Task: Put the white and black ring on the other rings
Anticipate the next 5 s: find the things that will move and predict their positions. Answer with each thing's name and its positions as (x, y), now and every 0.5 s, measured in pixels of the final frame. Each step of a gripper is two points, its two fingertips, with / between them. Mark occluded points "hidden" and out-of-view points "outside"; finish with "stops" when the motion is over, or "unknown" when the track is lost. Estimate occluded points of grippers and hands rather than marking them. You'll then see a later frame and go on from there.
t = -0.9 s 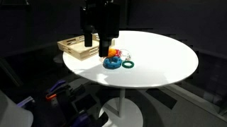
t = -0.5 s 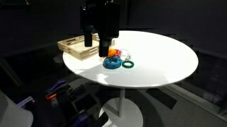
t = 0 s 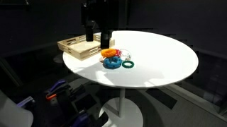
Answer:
gripper: (104, 50)/(90, 43) (105, 33)/(93, 29) (102, 27)/(93, 23) (103, 30)/(95, 27) (105, 30)/(97, 28) (105, 30)/(97, 28) (105, 28)/(96, 26) (104, 30)/(95, 28) (104, 37)/(96, 36) (104, 38)/(96, 37) (103, 42)/(95, 40)

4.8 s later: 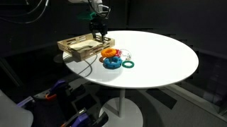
white and black ring: hidden hidden hidden hidden hidden hidden (104, 35) (108, 31) (115, 34) (117, 43) (116, 49)
gripper: (103, 41)/(95, 39) (103, 44)/(96, 41) (106, 45)/(98, 42) (105, 45)/(98, 43) (103, 46)/(99, 45) (102, 44)/(101, 43) (102, 35)/(100, 34) (107, 31)/(106, 31) (114, 34)/(112, 33) (115, 44)/(113, 43) (113, 50)/(109, 47)

